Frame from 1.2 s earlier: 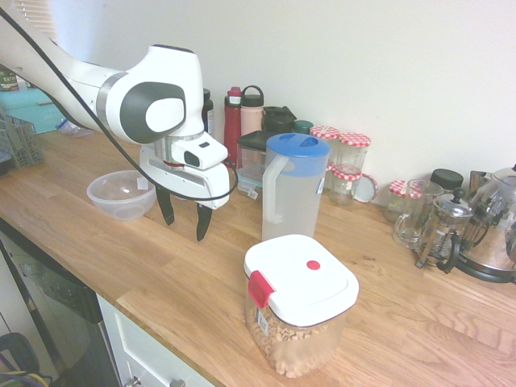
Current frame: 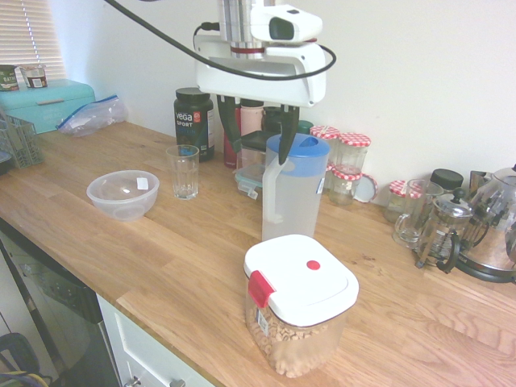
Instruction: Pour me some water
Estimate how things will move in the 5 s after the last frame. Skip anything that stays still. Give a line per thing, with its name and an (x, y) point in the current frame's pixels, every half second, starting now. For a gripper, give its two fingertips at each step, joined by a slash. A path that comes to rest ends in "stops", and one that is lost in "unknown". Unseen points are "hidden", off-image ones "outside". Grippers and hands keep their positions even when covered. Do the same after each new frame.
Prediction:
translucent pitcher with blue lid: (293, 194) (293, 194) (293, 194) (293, 194) (289, 193) (279, 192) (260, 172) (227, 150) (209, 140) (208, 142) (216, 151)
gripper: (280, 160)/(239, 150) (298, 179)/(257, 168) (296, 182)/(261, 172) (287, 182)/(269, 177) (280, 178)/(273, 176) (280, 155)/(272, 153) (263, 133)/(255, 132) (230, 106)/(222, 107) (215, 97)/(208, 99) (209, 96)/(203, 98) (209, 104)/(204, 106)

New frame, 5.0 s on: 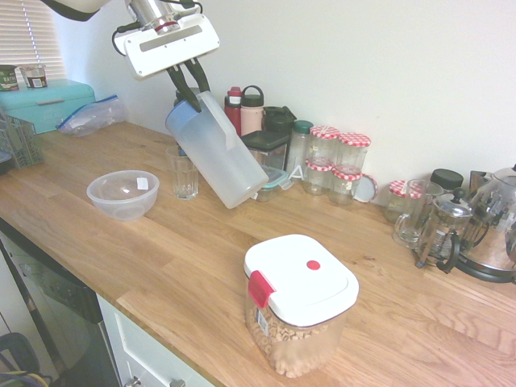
translucent pitcher with blue lid: (216, 151) (210, 153) (201, 154) (204, 151) (206, 145) (219, 144) (243, 149) (267, 154) (285, 167) (295, 186) (292, 195)
gripper: (209, 104)/(204, 106) (207, 106)/(202, 109) (209, 103)/(204, 106) (209, 103)/(204, 106) (214, 99)/(209, 103) (227, 78)/(220, 81) (235, 92)/(226, 94) (266, 121)/(258, 122) (289, 153)/(283, 153) (290, 169)/(283, 169) (288, 177)/(281, 176)

